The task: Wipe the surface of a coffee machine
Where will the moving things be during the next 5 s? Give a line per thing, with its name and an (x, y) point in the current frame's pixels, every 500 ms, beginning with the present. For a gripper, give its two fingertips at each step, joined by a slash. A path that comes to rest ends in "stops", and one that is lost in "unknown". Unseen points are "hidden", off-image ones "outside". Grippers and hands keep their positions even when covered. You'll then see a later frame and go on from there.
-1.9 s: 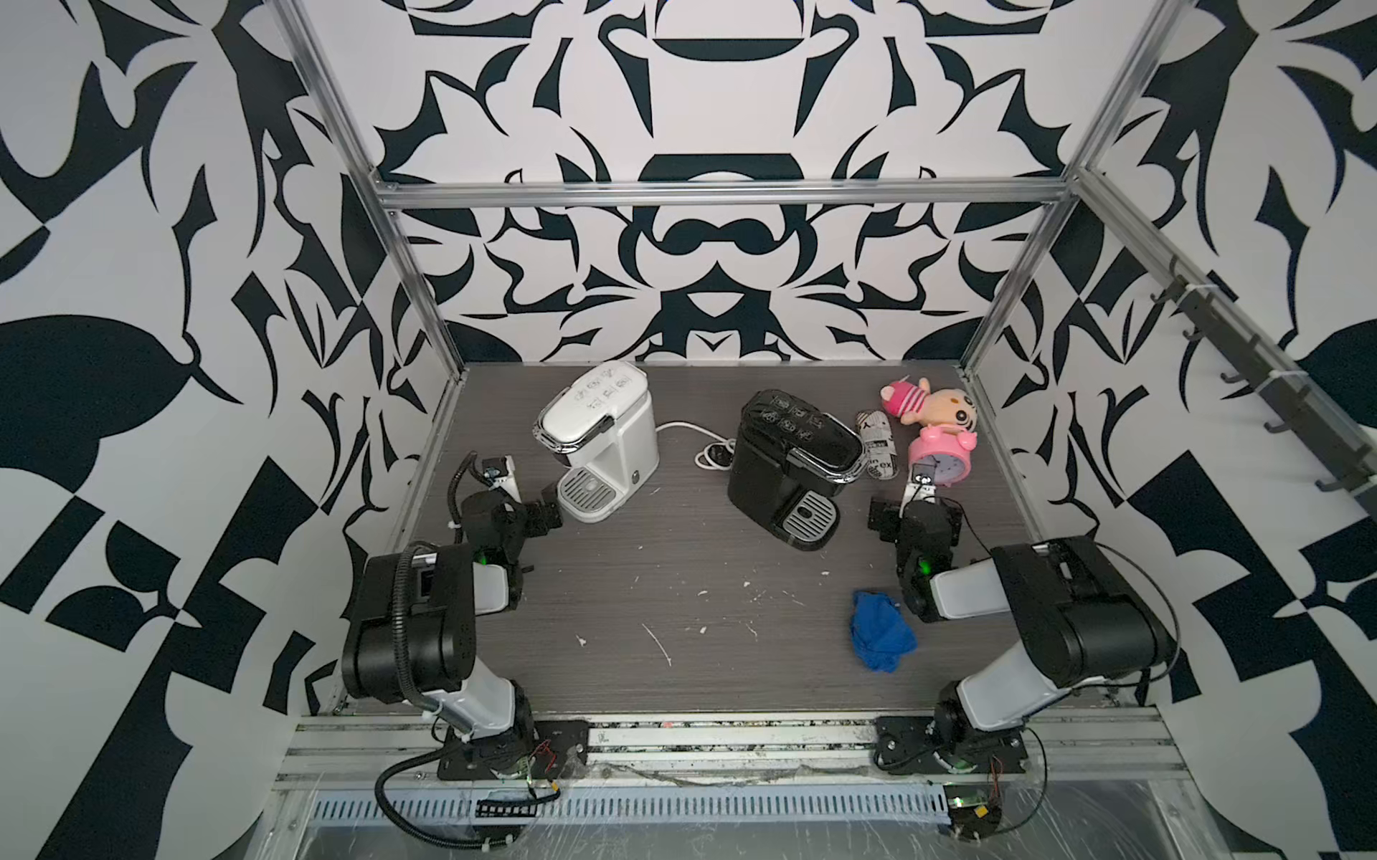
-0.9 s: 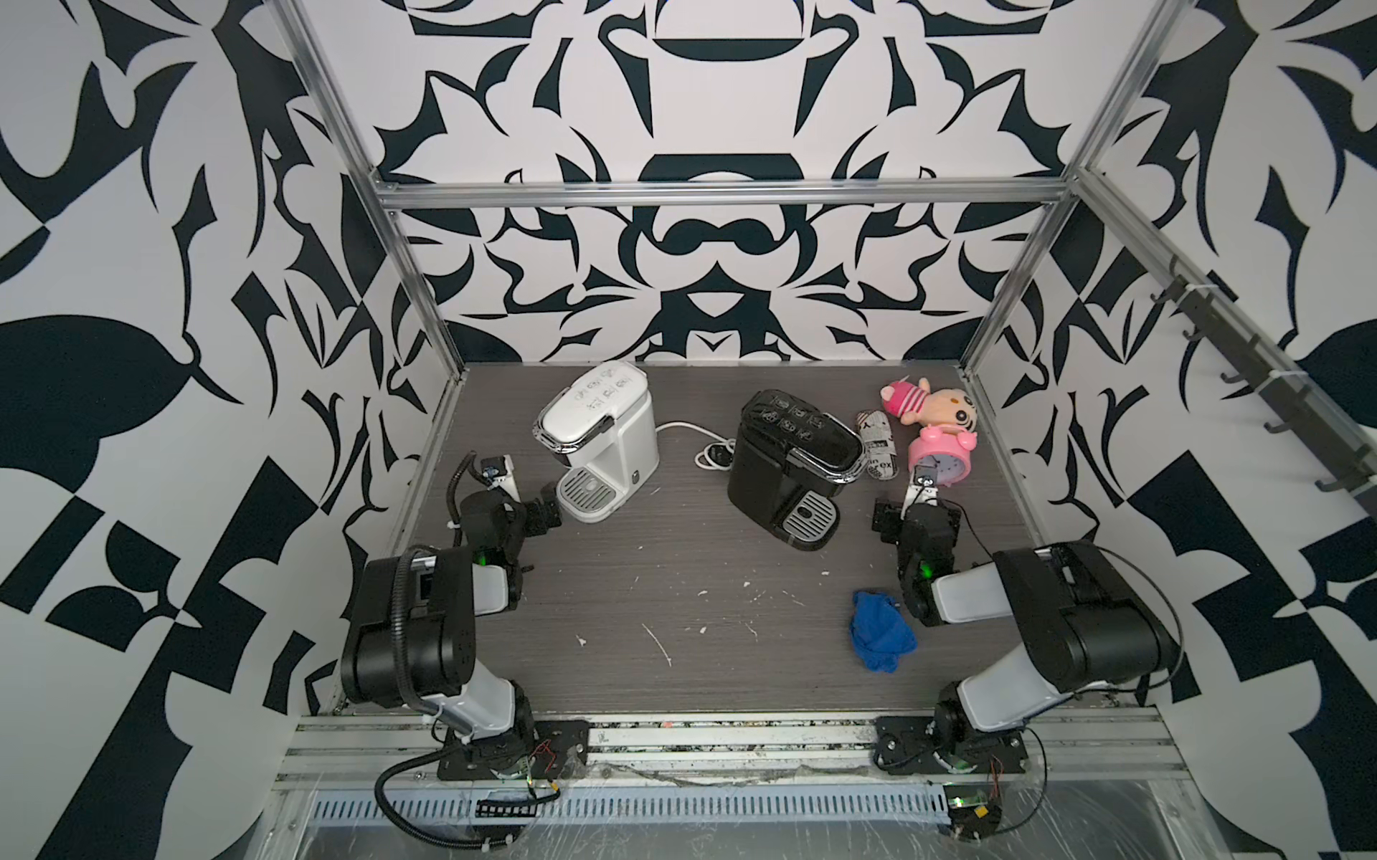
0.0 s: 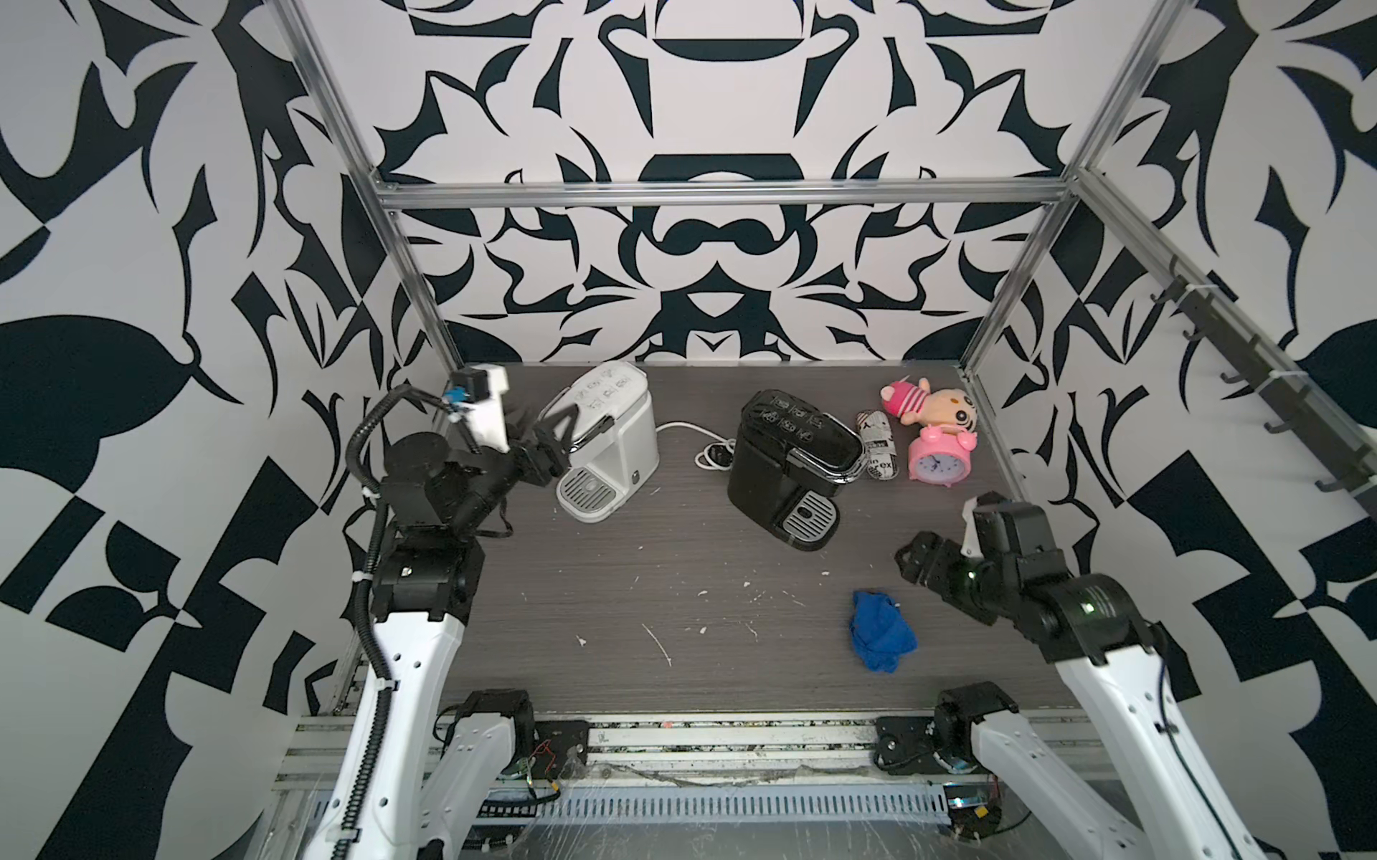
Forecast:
blue cloth: (880, 630) (880, 630) (874, 630) (875, 621) (873, 617) (879, 590) (901, 503) (832, 418) (801, 431) (808, 420) (800, 439)
left gripper: (577, 406)/(611, 421) (633, 449)/(654, 479) (630, 447)/(654, 477) (628, 445)/(654, 473) (628, 444)/(654, 472) (626, 442)/(653, 467) (631, 442)/(652, 453) (705, 458)/(717, 477) (728, 483)/(735, 502) (763, 475)/(776, 494) (756, 474)/(768, 492)
right gripper: (897, 568)/(914, 540) (878, 623)/(897, 589) (858, 636)/(869, 600) (858, 613)/(866, 587) (859, 599)/(865, 579) (876, 582)/(880, 568) (909, 505)/(911, 494) (825, 405)/(827, 395) (782, 420)/(782, 409) (797, 408)/(797, 397) (785, 431)/(785, 420)

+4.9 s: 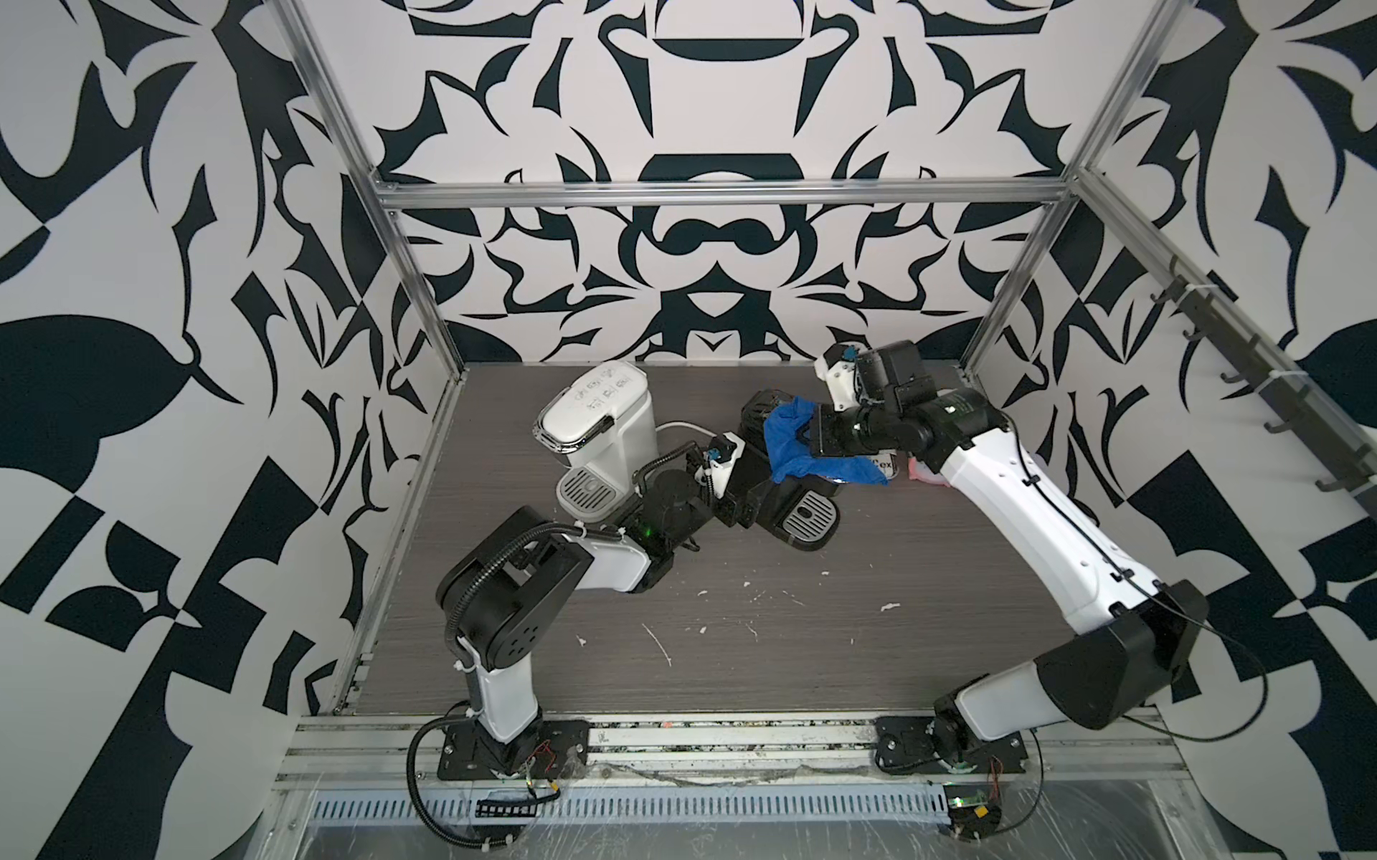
blue cloth: (813, 445) (764, 421) (800, 408) (817, 424) (833, 440) (850, 456) (839, 429) (808, 401) (807, 403) (824, 427) (787, 443)
right gripper: (800, 439)/(800, 428) (742, 411)/(742, 400) (792, 398)/(792, 387) (813, 417)/(813, 406) (833, 436)/(835, 426) (854, 456)/(856, 445) (833, 421)/(835, 410) (799, 394)/(801, 383) (800, 396)/(802, 386) (820, 421)/(822, 410) (785, 442)/(787, 434)

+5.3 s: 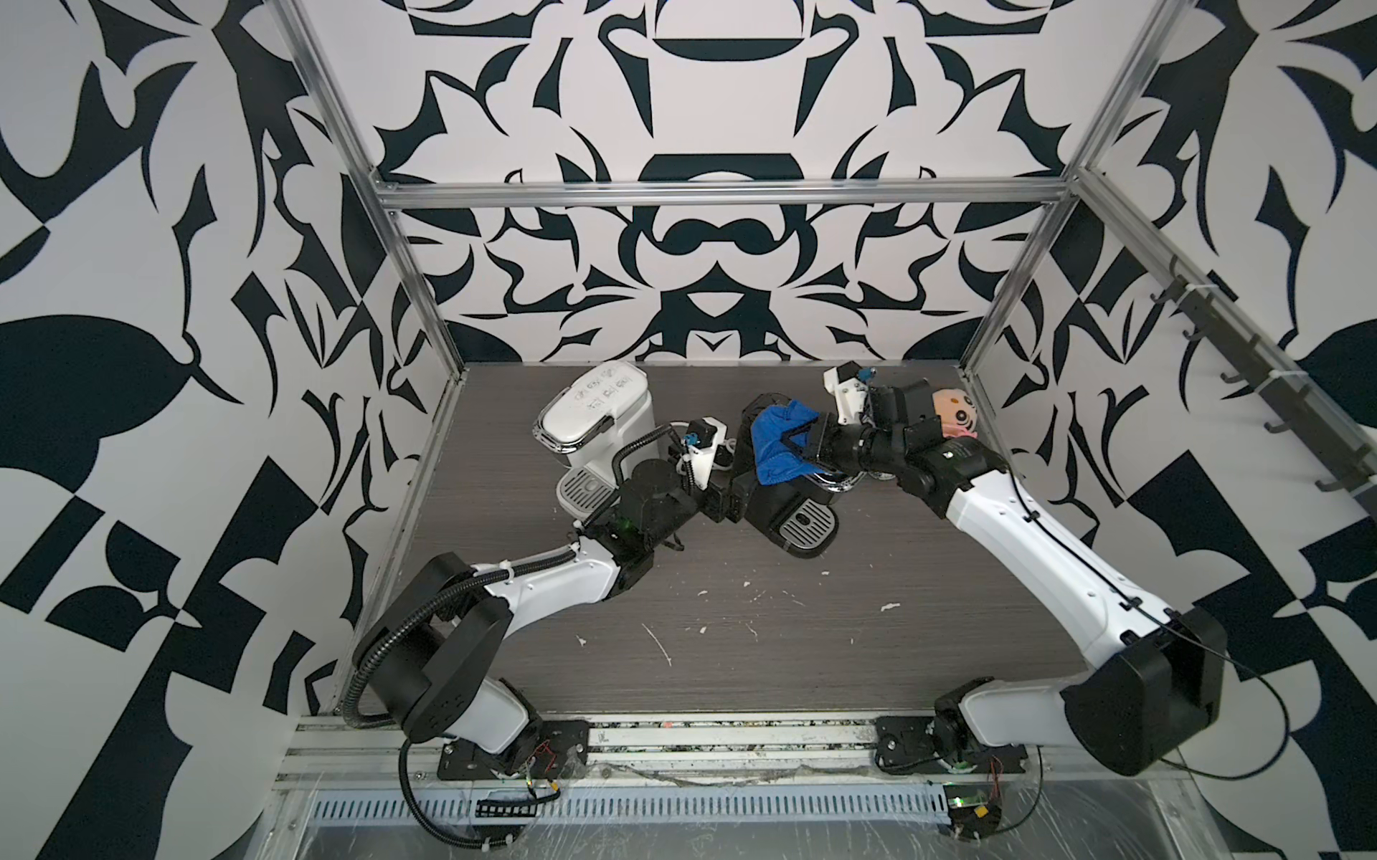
blue cloth: (785, 443) (785, 443) (799, 417) (826, 417) (828, 443) (819, 484) (815, 483) (812, 482) (810, 489) (809, 497) (795, 509)
left gripper: (747, 469)/(760, 484) (747, 469)/(760, 484) (746, 469)/(759, 484) (747, 465)/(760, 480) (755, 453)/(768, 468) (759, 450)/(774, 463) (756, 446)/(770, 459) (753, 441)/(767, 454) (748, 438)/(761, 451) (743, 436)/(756, 449) (733, 432)/(744, 447)
right gripper: (783, 441)/(785, 432) (783, 441)/(785, 432) (795, 412)/(797, 403) (824, 409)/(825, 399) (836, 429)/(835, 418) (839, 466)/(837, 455) (837, 463)/(836, 452) (835, 460)/(835, 450) (832, 466)/(831, 456) (828, 473)/(826, 463) (813, 487)/(812, 476)

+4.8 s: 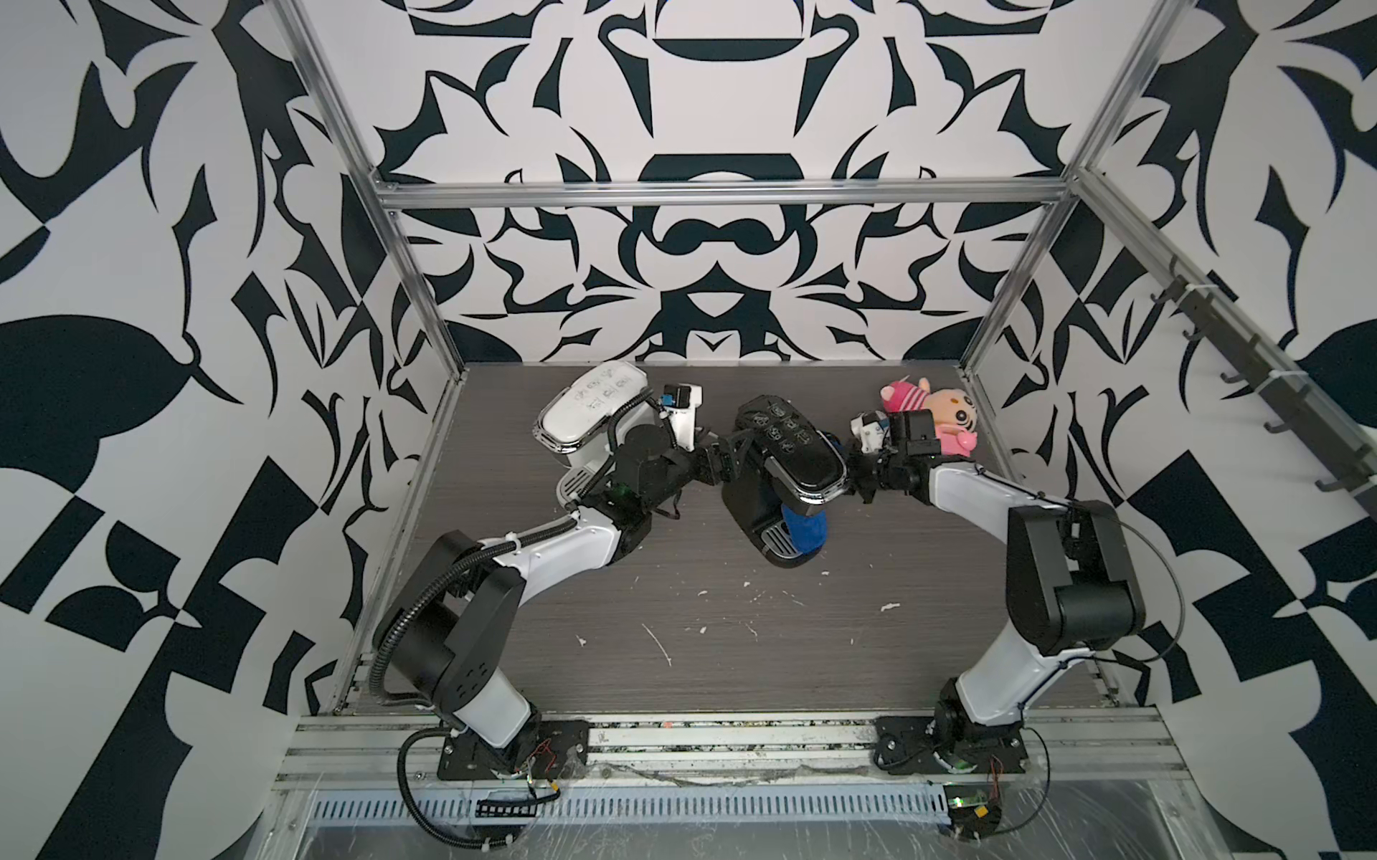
blue cloth: (809, 501) (783, 516) (783, 514) (783, 510) (800, 460) (799, 494) (800, 494) (799, 510) stops
right gripper: (826, 477)/(824, 467) (803, 493)/(803, 483) (803, 485)/(803, 474) (805, 473)/(805, 462) (805, 441)/(807, 430) (803, 482)/(803, 471) (804, 475)/(804, 464) (803, 490)/(803, 479) stops

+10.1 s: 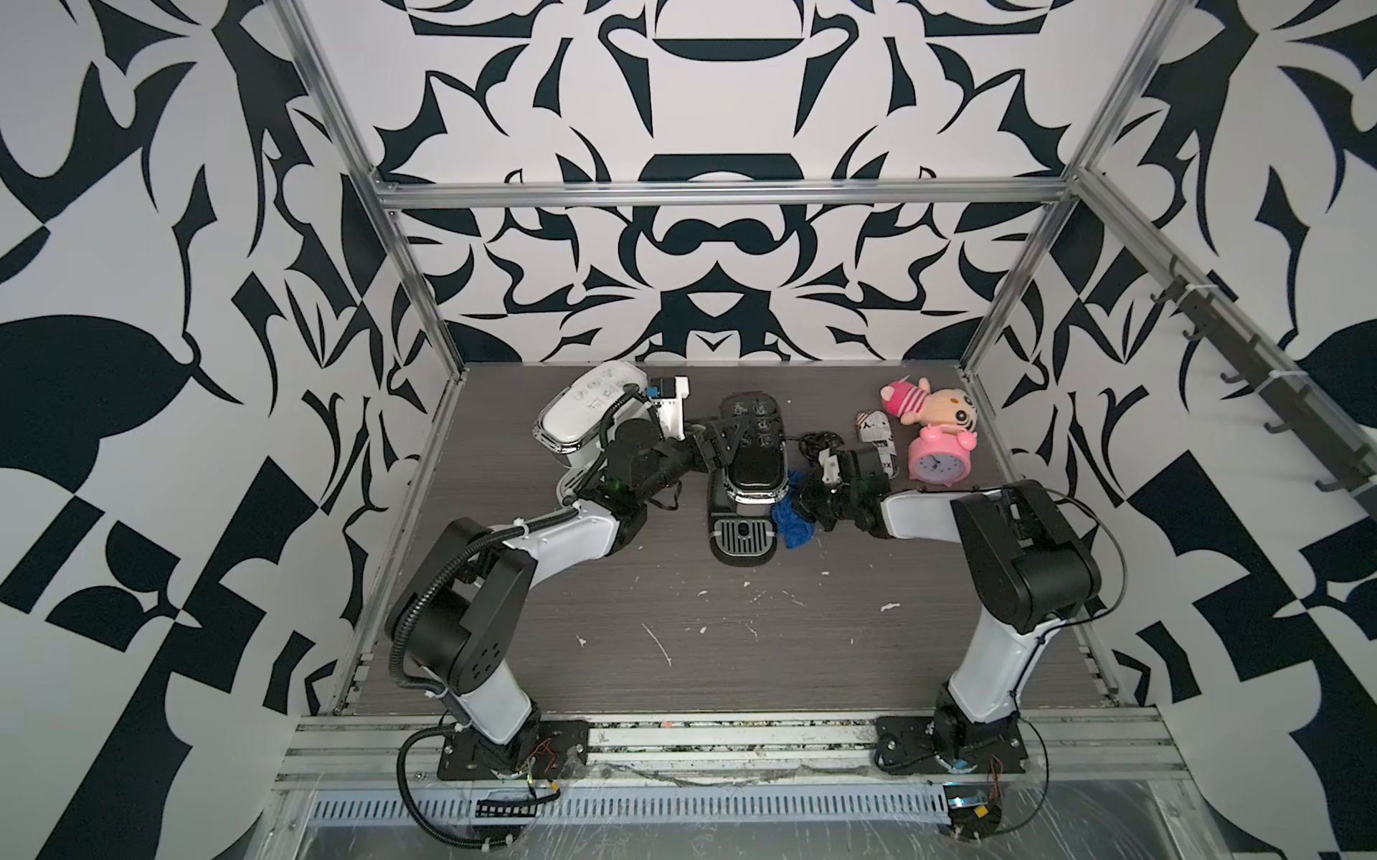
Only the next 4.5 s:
blue cloth: (794, 512) (794, 516) (794, 520) (792, 520) (790, 511) (790, 475) (791, 481) (793, 494) stops
right gripper: (792, 503)/(792, 492) (792, 505)/(792, 494) (792, 505)/(792, 494) (792, 501)/(792, 490) (790, 496)/(790, 485) (794, 461)/(794, 450) (793, 469)/(793, 458) (796, 477)/(796, 466) (794, 496)/(794, 485) (800, 475)/(800, 464)

